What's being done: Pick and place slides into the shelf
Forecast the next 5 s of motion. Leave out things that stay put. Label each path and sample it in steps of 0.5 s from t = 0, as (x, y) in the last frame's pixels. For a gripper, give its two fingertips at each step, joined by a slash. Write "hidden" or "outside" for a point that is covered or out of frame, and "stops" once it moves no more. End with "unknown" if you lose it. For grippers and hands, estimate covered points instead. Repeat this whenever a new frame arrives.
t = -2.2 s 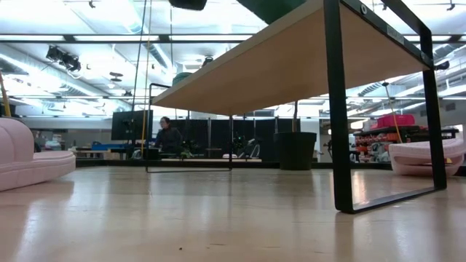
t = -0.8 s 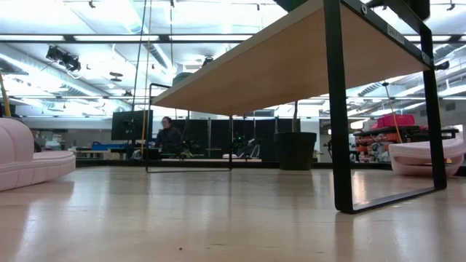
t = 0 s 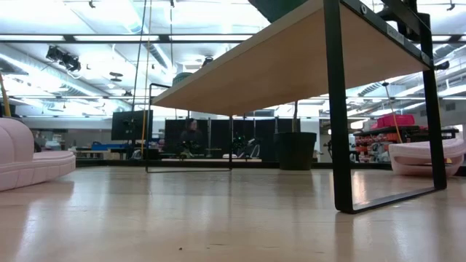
green slide sandal: (290, 6) (273, 13) (256, 22) (254, 24) (251, 27) (248, 33) (244, 38) (232, 51) (224, 60) (216, 68) (213, 70)
robot's left gripper: outside outside outside (218, 2)/outside (215, 3)/outside (213, 8)/outside (214, 26)/(222, 18) (201, 52)/(211, 45) (189, 67)/(200, 61) (180, 78)/(199, 67) (166, 79)/(198, 61)

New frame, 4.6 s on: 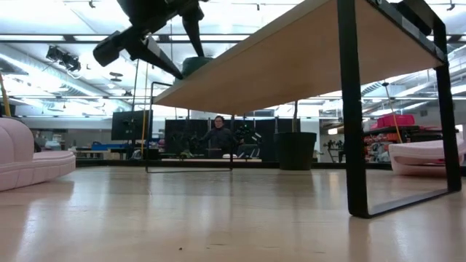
robot's left gripper: (178, 80)/(201, 67) (161, 76)/(192, 58) (170, 66)/(198, 47) (189, 34)/(210, 9) outside outside outside outside outside outside outside
robot's right gripper: outside/(354, 15) outside/(355, 15) (348, 4)/(354, 25) (331, 41)/(342, 59) (307, 57)/(317, 75) (297, 72)/(307, 88) (287, 79)/(298, 95) (290, 87)/(293, 91) (293, 82)/(295, 86) (300, 83)/(302, 86) (301, 80)/(309, 91)

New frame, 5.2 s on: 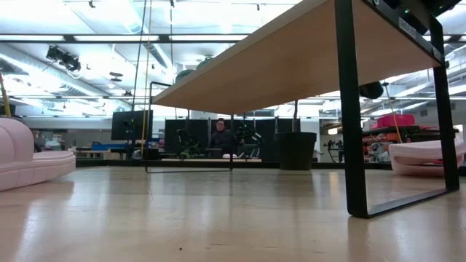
robot's right gripper: (303, 71)/(313, 87) (340, 58)/(351, 77) (358, 62)/(370, 79) (361, 64)/(372, 81) (364, 66)/(375, 82) (371, 67)/(382, 83) (425, 83)/(441, 89) (422, 88)/(441, 92) (424, 77)/(426, 88) outside/(450, 90) outside/(438, 102)

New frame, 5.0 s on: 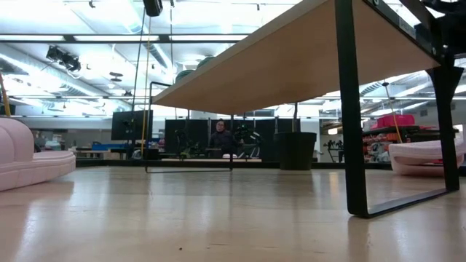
robot's right gripper: outside/(438, 102) outside/(443, 119) outside/(443, 128) outside/(444, 133) outside/(438, 129) outside/(443, 109) (451, 100)/(457, 97) (426, 106)/(442, 106) (413, 120)/(433, 122) (407, 129)/(431, 128) (409, 138)/(435, 137)

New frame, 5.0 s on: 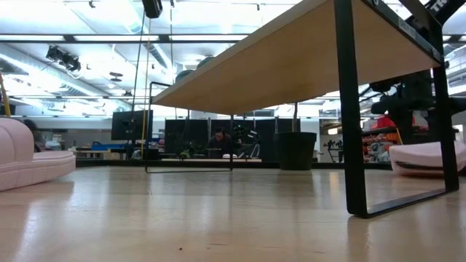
pink slide sandal: (430, 159) (429, 159) (426, 157) (422, 158) (422, 159) (423, 158) (419, 147) (395, 115) (355, 151) stops
robot's right gripper: (409, 138)/(435, 137) (414, 143)/(442, 141) (390, 140)/(416, 144) (378, 140)/(397, 143) (396, 156)/(415, 159) (393, 155)/(394, 155) (392, 119)/(393, 119) (396, 58)/(396, 58) (400, 66)/(400, 66) (392, 95)/(398, 98) (383, 113)/(398, 116)

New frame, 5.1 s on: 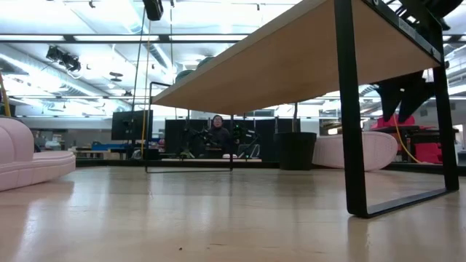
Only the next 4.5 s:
pink slide sandal: (355, 151) (355, 151) (355, 151) (355, 151) (354, 151) (361, 148) (377, 142) (380, 101) (377, 22) (366, 2)
robot's right gripper: (382, 115)/(396, 117) (375, 127)/(391, 129) (372, 131)/(389, 131) (373, 136)/(390, 135) (368, 135)/(382, 136) (373, 135)/(377, 136) (382, 126)/(386, 126) (390, 88)/(394, 89) (388, 12)/(391, 12) outside

